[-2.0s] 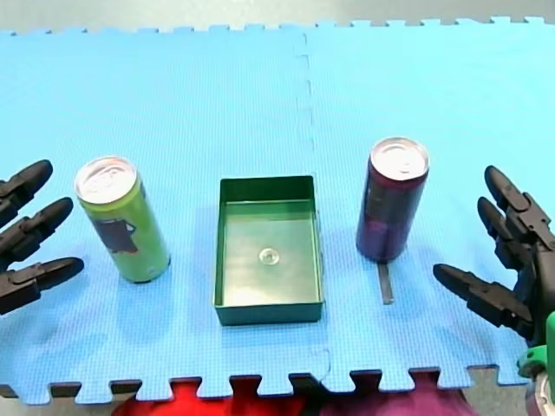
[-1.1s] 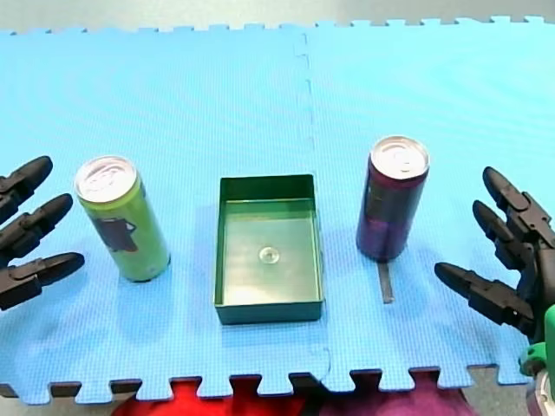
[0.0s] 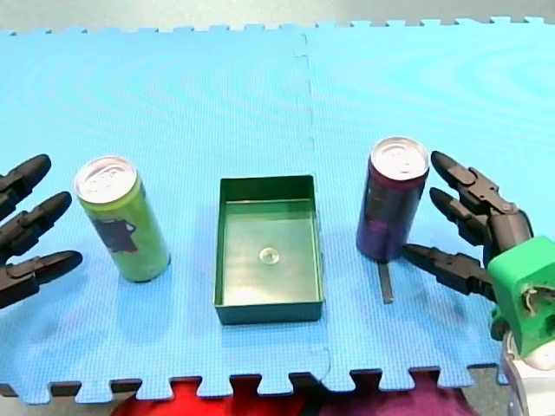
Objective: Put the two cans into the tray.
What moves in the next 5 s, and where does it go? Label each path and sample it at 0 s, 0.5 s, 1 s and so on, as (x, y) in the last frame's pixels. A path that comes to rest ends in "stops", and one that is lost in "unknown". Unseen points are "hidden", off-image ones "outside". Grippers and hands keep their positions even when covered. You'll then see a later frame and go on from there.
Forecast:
robot's right hand: (408, 218) (402, 212) (403, 215) (403, 207) (398, 199) (392, 201) (383, 206) (379, 205) (374, 203) (373, 194) (372, 190)

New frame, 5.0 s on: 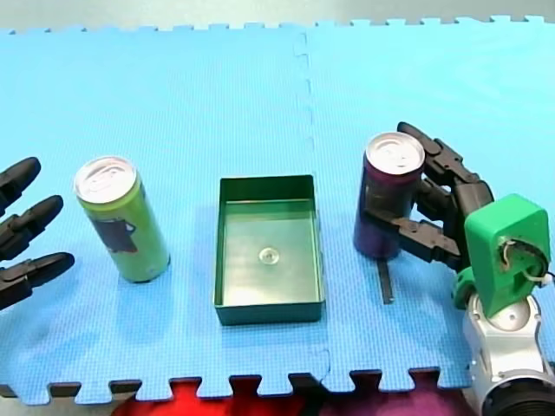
purple can: (388, 195) (386, 193) (386, 190) (389, 190) (392, 186) (385, 154) (367, 123) (343, 104) (323, 113) (300, 121) (289, 143)
robot's right hand: (373, 190) (369, 189) (365, 187) (369, 188) (373, 187) (363, 149) (348, 123) (324, 104) (303, 114) (281, 120) (270, 142)

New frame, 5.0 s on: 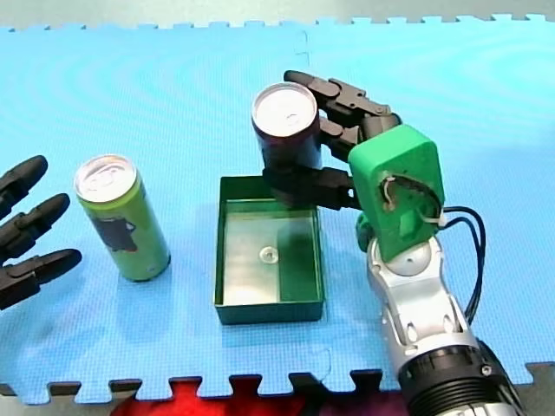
purple can: (289, 143) (282, 150) (274, 153) (270, 154) (271, 158) (271, 158) (273, 159) (277, 164) (283, 181) (286, 187) (287, 189)
robot's left hand: (68, 226) (67, 229) (67, 231) (67, 233) (60, 234) (55, 233) (53, 233) (53, 234) (50, 236) stops
robot's right hand: (270, 142) (260, 148) (252, 151) (248, 152) (251, 158) (248, 156) (249, 157) (256, 163) (262, 178) (265, 183) (265, 184)

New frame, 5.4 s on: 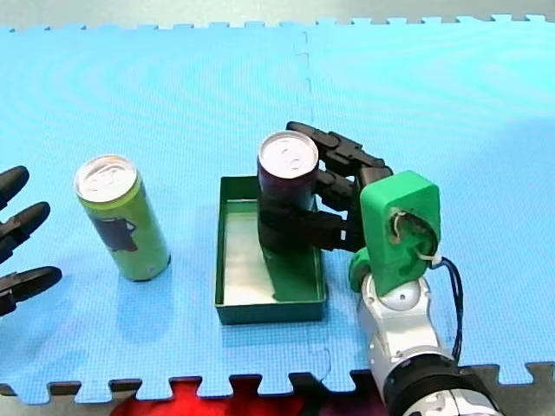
robot's left hand: (50, 238) (51, 239) (52, 238) (52, 237) (52, 236) (56, 237) (58, 236) (54, 236) (52, 239) (66, 236) (82, 235)
robot's right hand: (266, 187) (265, 188) (282, 182) (286, 181) (289, 179) (299, 186) (312, 207) (383, 222) (417, 208) (394, 190) (393, 189)

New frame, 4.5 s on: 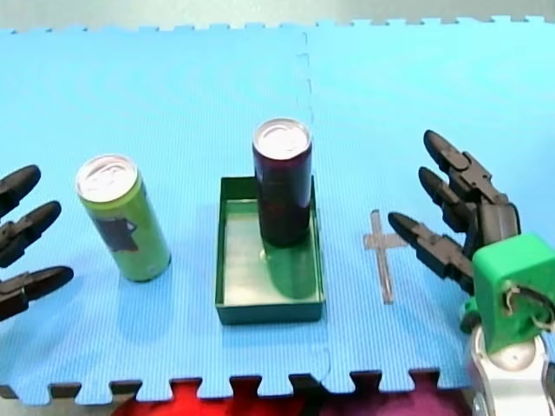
robot's left hand: (63, 237) (81, 235) (84, 232) (87, 239) (94, 236) (104, 225) (111, 221) (118, 217) (126, 211) (133, 212) (151, 217)

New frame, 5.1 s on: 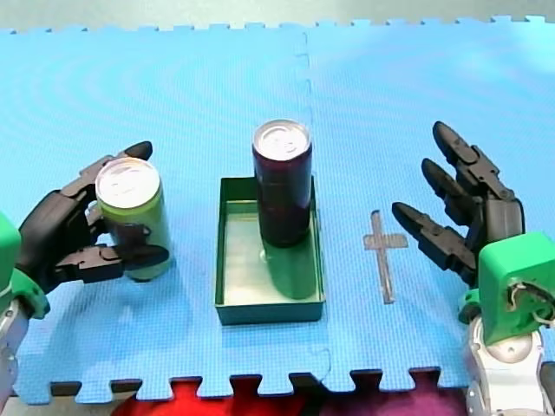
green can: (136, 218) (142, 216) (130, 202) (123, 194) (130, 180) (150, 183) (170, 165) (172, 147) (211, 171) (226, 188) (233, 200)
robot's left hand: (153, 218) (158, 216) (157, 198) (150, 195) (159, 177) (179, 183) (200, 173) (205, 151) (249, 178) (265, 191) (271, 202)
robot's right hand: (402, 182) (404, 180) (410, 182) (412, 183) (407, 185) (396, 188) (394, 193) (394, 196) (395, 197) (401, 194) (404, 192)

